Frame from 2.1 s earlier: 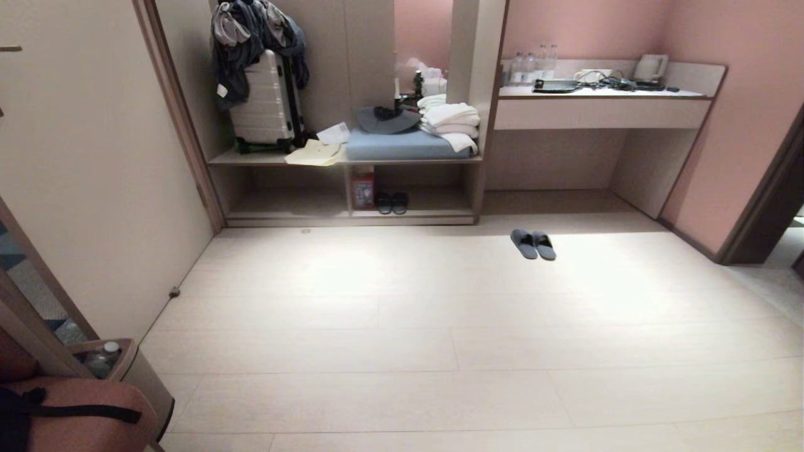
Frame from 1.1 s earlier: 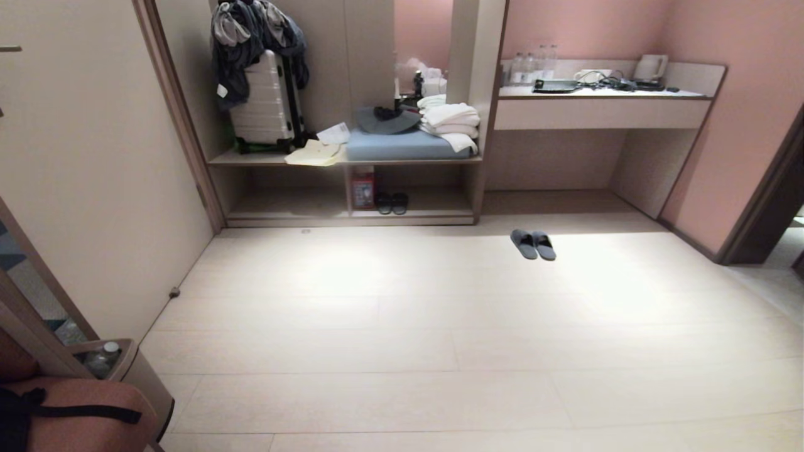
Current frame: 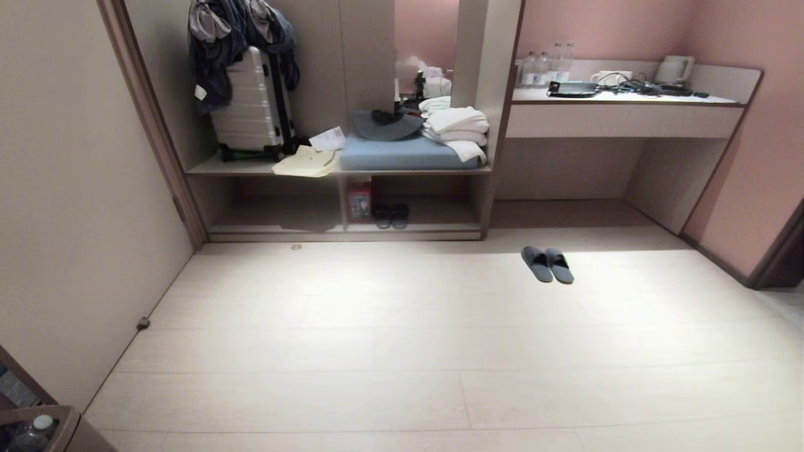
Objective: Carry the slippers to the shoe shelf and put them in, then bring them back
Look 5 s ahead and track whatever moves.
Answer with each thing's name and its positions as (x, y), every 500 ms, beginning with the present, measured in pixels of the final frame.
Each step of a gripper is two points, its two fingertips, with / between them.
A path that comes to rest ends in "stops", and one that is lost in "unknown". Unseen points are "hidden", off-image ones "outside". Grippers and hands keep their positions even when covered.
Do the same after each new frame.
dark grey slipper: (536, 264) (544, 275) (553, 289) (562, 304) (572, 320) (584, 340) (597, 362) (612, 384) (623, 403) (614, 402) (587, 404)
dark grey slipper: (559, 265) (567, 277) (578, 291) (588, 306) (600, 322) (615, 342) (630, 365) (646, 386) (658, 405) (649, 404) (622, 407)

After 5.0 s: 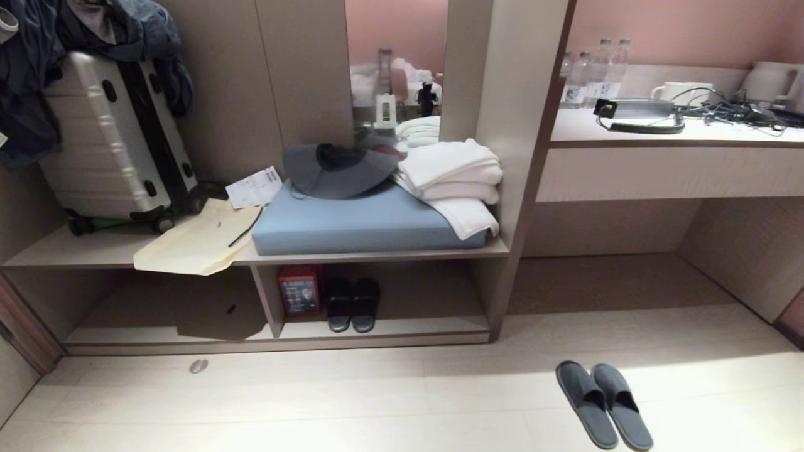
dark grey slipper: (587, 404) (557, 406) (528, 408) (503, 409) (505, 408) (506, 389) (507, 370) (509, 352) (512, 333) (517, 316) (523, 299)
dark grey slipper: (622, 407) (592, 408) (563, 412) (539, 413) (540, 412) (542, 393) (543, 374) (546, 356) (551, 338) (557, 321) (565, 304)

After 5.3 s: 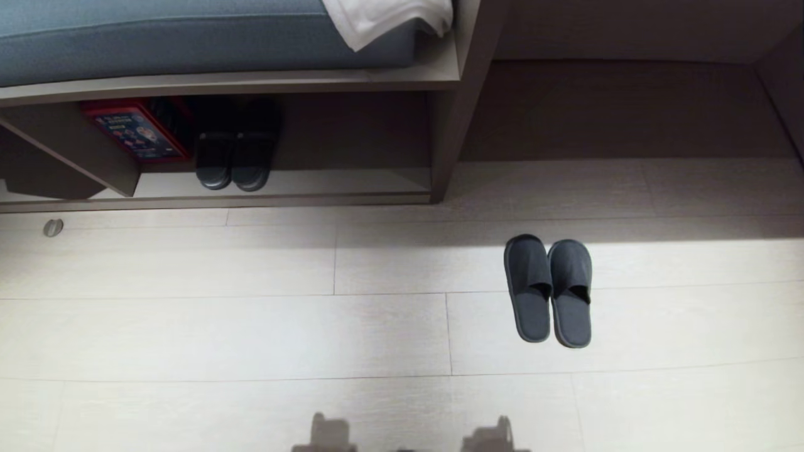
dark grey slipper: (528, 288) (537, 270) (549, 253) (564, 235) (581, 219) (595, 207) (610, 196) (616, 191) stops
dark grey slipper: (570, 293) (582, 276) (597, 260) (616, 243) (636, 227) (653, 217) (669, 206) (676, 202) stops
robot's right gripper: outside outside outside outside outside outside outside outside (746, 341)/(748, 341) (666, 300)/(686, 298) (641, 255)/(692, 249)

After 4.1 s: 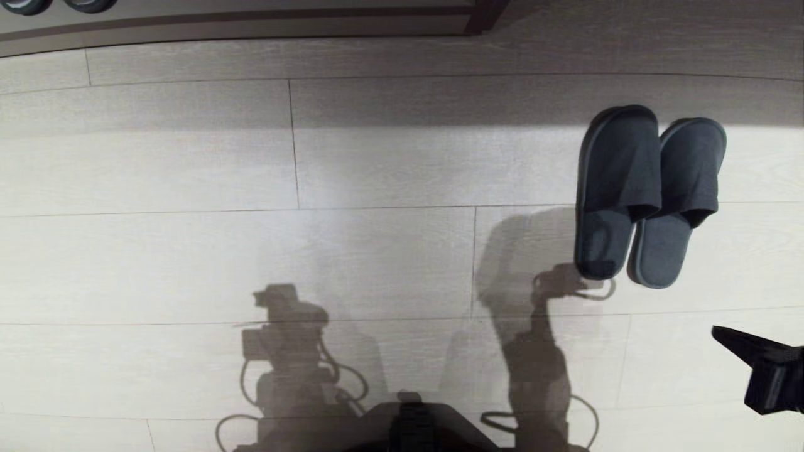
dark grey slipper: (616, 191) (616, 191) (616, 191) (616, 191) (616, 191) (616, 190) (620, 187) (629, 182) (670, 183) (742, 244) (794, 373)
dark grey slipper: (676, 202) (676, 202) (676, 202) (676, 201) (677, 196) (678, 194) (685, 189) (693, 177) (730, 174) (787, 229) hidden
robot's right gripper: (715, 330)/(717, 330) (660, 284)/(692, 282) (637, 249)/(691, 242) (620, 233)/(680, 226) (618, 202)/(682, 194) (612, 199)/(676, 191) (627, 184)/(663, 179) (647, 178)/(649, 177) (681, 163)/(684, 163) (760, 215)/(763, 215) outside

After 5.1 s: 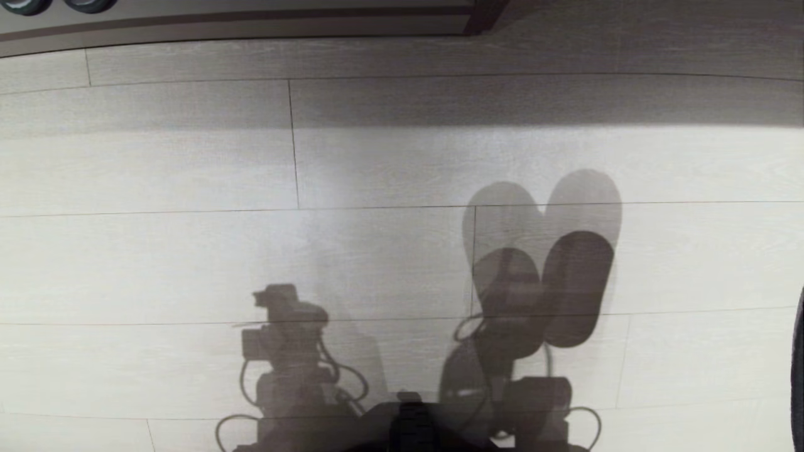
dark grey slipper: (803, 408) (803, 449) (799, 451) stops

